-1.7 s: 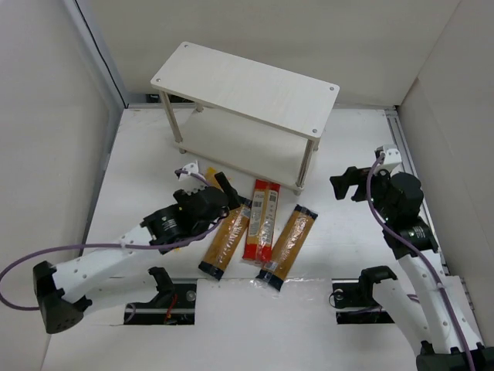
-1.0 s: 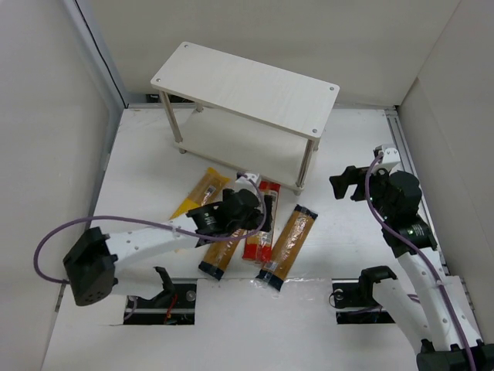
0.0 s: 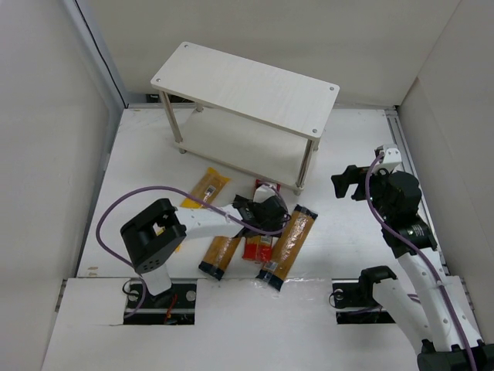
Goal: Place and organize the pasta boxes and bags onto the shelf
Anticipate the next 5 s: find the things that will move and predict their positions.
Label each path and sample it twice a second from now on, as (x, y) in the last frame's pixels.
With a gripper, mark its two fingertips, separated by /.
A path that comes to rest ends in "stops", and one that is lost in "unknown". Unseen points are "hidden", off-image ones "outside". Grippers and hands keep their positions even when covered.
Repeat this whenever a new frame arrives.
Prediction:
red-ended spaghetti bag: (262, 221) (251, 211) (242, 198) (253, 167) (275, 161) stops
dark-ended spaghetti bag: (227, 237) (227, 237) (227, 237) (227, 237) (227, 237) (227, 237) (231, 240) (246, 245) (253, 247) (247, 242) (226, 184)
robot's left gripper: (249, 224)/(275, 229) (265, 222)/(271, 224) (240, 202)/(246, 203) (246, 173)/(252, 175) (263, 143)/(287, 152) (223, 203)/(249, 206) (219, 232)/(244, 231) (240, 242)/(266, 246) (256, 247)/(266, 250) (247, 238)/(256, 239) (219, 178)/(227, 178)

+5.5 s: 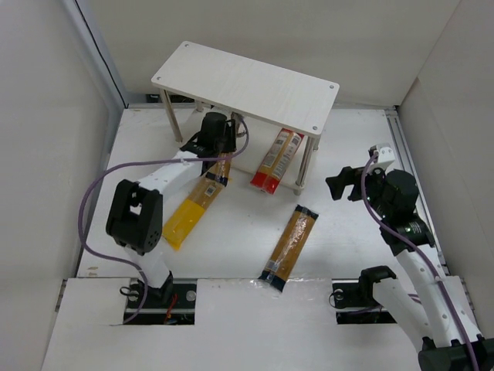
dark-ended spaghetti bag: (228, 144) (238, 140) stops
yellow spaghetti bag: (194, 209) (194, 209) (194, 209) (196, 210) (206, 220) (224, 234) (237, 242) (241, 242) stops
robot's left gripper: (226, 140)/(233, 140) (233, 131)/(247, 132) (200, 156)/(227, 157) (180, 188)/(205, 182) (189, 198)/(212, 191) (221, 216)/(245, 215) (245, 225)/(272, 231) (251, 228)/(274, 242) (253, 229)/(274, 247) (250, 225)/(267, 246) (254, 219)/(270, 240)
robot's right gripper: (327, 178)/(353, 173) (329, 177)/(354, 173) (327, 178)/(352, 172) (323, 181)/(347, 174) (319, 183)/(342, 175) (318, 184)/(340, 175) (317, 183)/(339, 173) (317, 184)/(339, 173) stops

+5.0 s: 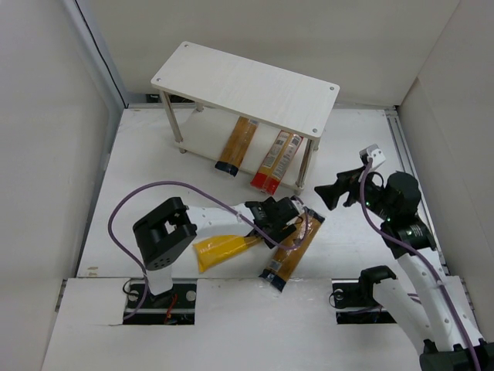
yellow spaghetti bag: (241, 240) (245, 235) (255, 217) (264, 168) (261, 111) (265, 78) (270, 94) (270, 98) stops
robot's left gripper: (259, 222)/(271, 238) (268, 226)/(271, 231) (264, 194)/(269, 196) (263, 170)/(268, 172) (258, 82)/(264, 83) (275, 45)/(280, 46) (274, 46)/(298, 52) (255, 40)/(293, 46) (289, 178)/(317, 198) (287, 239)/(308, 261) (294, 242)/(302, 248)
robot's right gripper: (315, 187)/(336, 174) (319, 185)/(342, 171) (320, 184)/(342, 171) (321, 184)/(344, 171) (322, 183)/(346, 170) (325, 181)/(349, 169) (326, 179)/(351, 169) (328, 179)/(353, 169) (358, 175)/(387, 184) (366, 175)/(394, 186) (362, 175)/(391, 185)

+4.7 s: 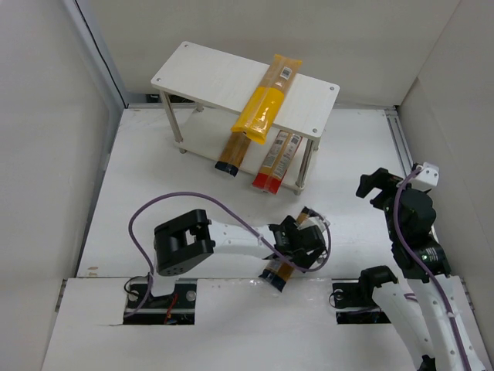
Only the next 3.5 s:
dark-ended spaghetti bag: (293, 248) (297, 245) (294, 201) (269, 116) (247, 79) (231, 66) (227, 75) (227, 76)
robot's left gripper: (283, 241)/(304, 261) (298, 241)/(303, 245) (290, 207)/(295, 212) (264, 111)/(272, 115) (212, 36)/(219, 38) (226, 49)/(236, 53) (203, 40)/(238, 48) (152, 132)/(184, 120)

